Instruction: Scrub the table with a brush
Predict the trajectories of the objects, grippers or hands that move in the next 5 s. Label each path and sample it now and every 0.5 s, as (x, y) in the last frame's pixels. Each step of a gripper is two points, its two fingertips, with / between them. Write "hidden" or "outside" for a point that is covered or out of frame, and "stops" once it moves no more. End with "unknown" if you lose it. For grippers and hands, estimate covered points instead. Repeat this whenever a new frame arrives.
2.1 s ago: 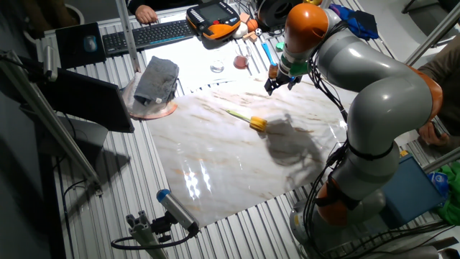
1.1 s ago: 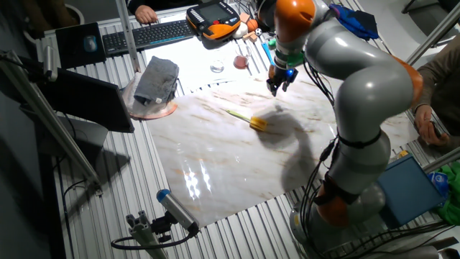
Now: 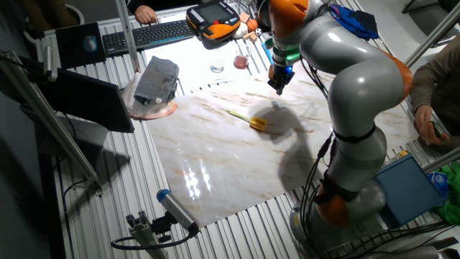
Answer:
gripper: (278, 94)/(278, 94) (278, 94)/(278, 94) (277, 94)/(277, 94) (270, 96)/(273, 95) (255, 102)/(261, 99) (244, 110)/(252, 106) (240, 113)/(247, 109) stops

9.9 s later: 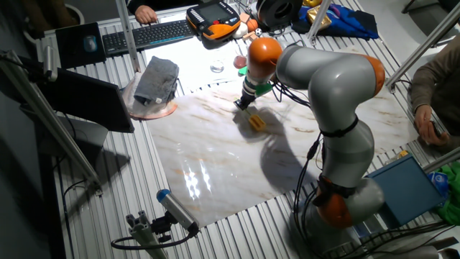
yellow sponge brush with green handle: (251, 117) (251, 117) (250, 111) (248, 108) (251, 105) (256, 103) (261, 101) (266, 99) (265, 100) (260, 102) (254, 106)
gripper: (241, 109)/(243, 108) (241, 109)/(243, 108) (241, 103)/(243, 103) (239, 99)/(241, 98) (240, 98)/(242, 97) (246, 97)/(248, 96) (251, 95)/(253, 93) (257, 93)/(259, 92) (254, 94)/(256, 92) (250, 96)/(252, 95) (245, 99)/(246, 98)

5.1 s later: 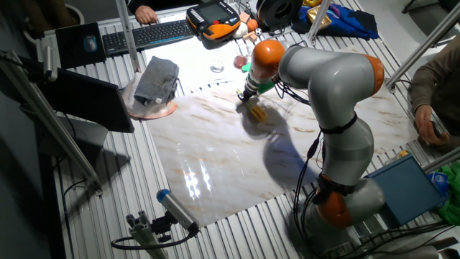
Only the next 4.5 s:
yellow sponge brush with green handle: (252, 107) (250, 108) (252, 106) (259, 102) (264, 99) (268, 99) (262, 101) (253, 106) (250, 109) (248, 111)
gripper: (243, 101)/(245, 100) (240, 101)/(242, 100) (244, 99)/(246, 98) (249, 95)/(251, 94) (254, 93)/(255, 92) (257, 93)/(259, 92) (252, 95)/(254, 94) (244, 99)/(246, 98) (238, 101)/(241, 100) (233, 102)/(242, 99)

